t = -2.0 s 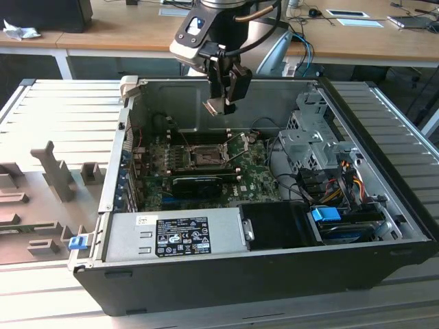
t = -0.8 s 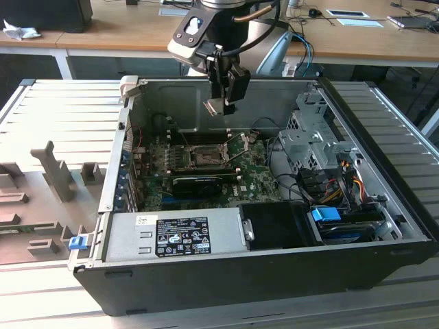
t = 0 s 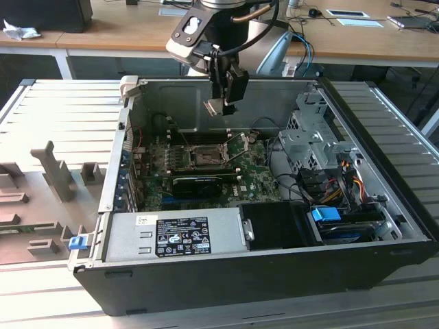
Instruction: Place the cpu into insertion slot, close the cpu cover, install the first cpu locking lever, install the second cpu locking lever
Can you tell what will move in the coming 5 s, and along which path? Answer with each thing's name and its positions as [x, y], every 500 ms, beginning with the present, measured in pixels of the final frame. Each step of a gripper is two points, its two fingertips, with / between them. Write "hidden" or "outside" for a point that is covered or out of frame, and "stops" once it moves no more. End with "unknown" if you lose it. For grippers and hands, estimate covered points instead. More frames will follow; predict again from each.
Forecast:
silver cpu chip: [219, 106] [220, 107] [220, 108] [220, 109] [220, 110] [220, 112] [220, 113] stops
gripper: [228, 120]/[219, 106] [228, 121]/[219, 106] [227, 121]/[220, 107] [227, 123]/[220, 108] [227, 126]/[220, 111] [227, 126]/[220, 111] [227, 127]/[220, 112] [226, 129]/[220, 114] stops

